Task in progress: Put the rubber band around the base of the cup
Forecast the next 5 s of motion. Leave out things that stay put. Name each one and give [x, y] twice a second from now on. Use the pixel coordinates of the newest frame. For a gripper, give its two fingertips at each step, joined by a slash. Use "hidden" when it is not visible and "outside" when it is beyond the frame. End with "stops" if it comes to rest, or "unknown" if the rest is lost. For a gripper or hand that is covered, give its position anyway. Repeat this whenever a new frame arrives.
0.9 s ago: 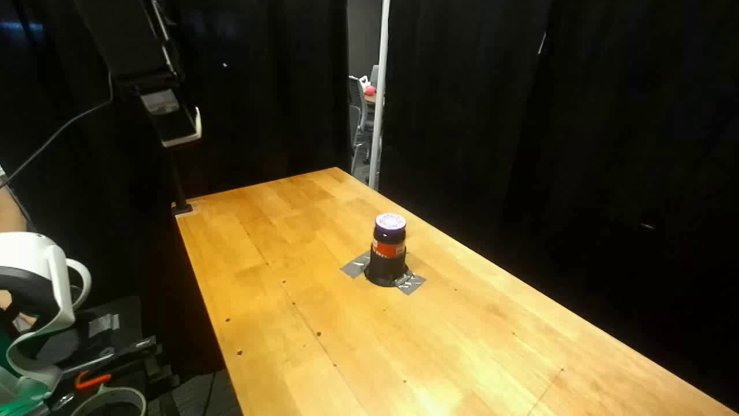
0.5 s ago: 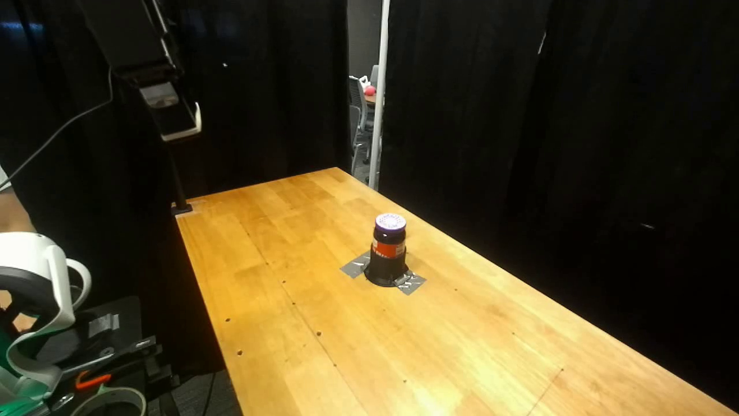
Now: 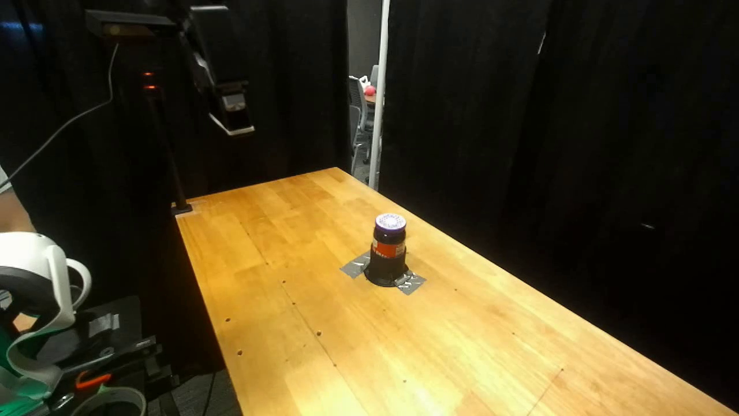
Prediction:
rubber band: [231, 126] [317, 156] [372, 183] [398, 203] [402, 218] [401, 228] [396, 231] [382, 240] [372, 246] [375, 244] [378, 243]
gripper: [244, 134]/[227, 127] [334, 162]/[310, 154] [392, 192]/[367, 180] [419, 210]/[394, 196] [415, 227]/[392, 210] [414, 238]/[392, 220] [407, 240]/[385, 221] [384, 253]/[361, 231] [379, 255]/[362, 239] [374, 244]/[371, 241] [380, 242]/[377, 239]

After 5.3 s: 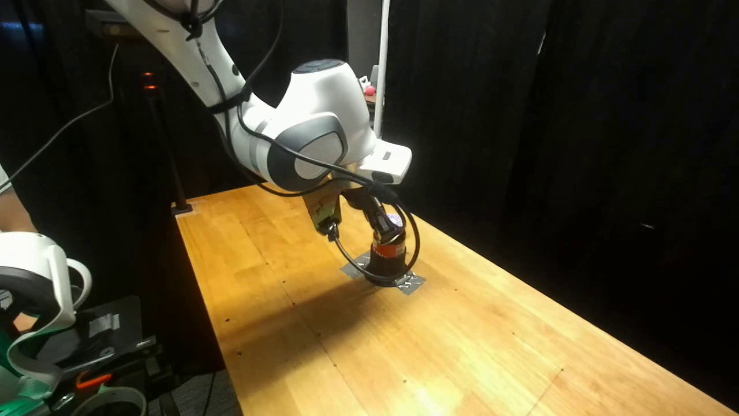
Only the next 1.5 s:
gripper: [385, 242]/[383, 239] [389, 236]/[387, 233] [384, 232]/[383, 229] [380, 225]/[378, 221]

